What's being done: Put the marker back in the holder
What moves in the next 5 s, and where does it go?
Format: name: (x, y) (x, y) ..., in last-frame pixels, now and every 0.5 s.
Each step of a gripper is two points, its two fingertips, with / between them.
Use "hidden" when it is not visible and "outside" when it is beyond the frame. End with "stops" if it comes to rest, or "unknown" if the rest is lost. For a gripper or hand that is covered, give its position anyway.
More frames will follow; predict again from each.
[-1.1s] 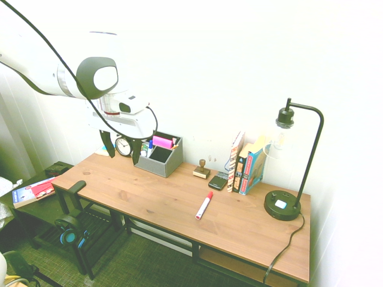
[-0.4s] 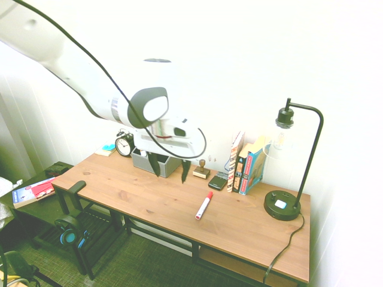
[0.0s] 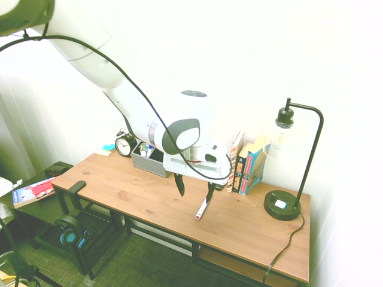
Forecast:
white marker with red cap: (204, 206) (204, 206) (204, 206) (203, 206) (202, 207) (166, 168) (144, 152) (144, 150) (156, 155) (160, 159) (160, 160)
gripper: (206, 199)/(183, 192) (213, 215)/(192, 207) (212, 216)/(193, 210) (209, 213)/(197, 209) (202, 211)/(198, 210) (165, 176)/(163, 175) (137, 152)/(136, 150) (137, 148)/(136, 147) (147, 153)/(147, 151) (154, 158)/(154, 154) (154, 155)/(150, 147)

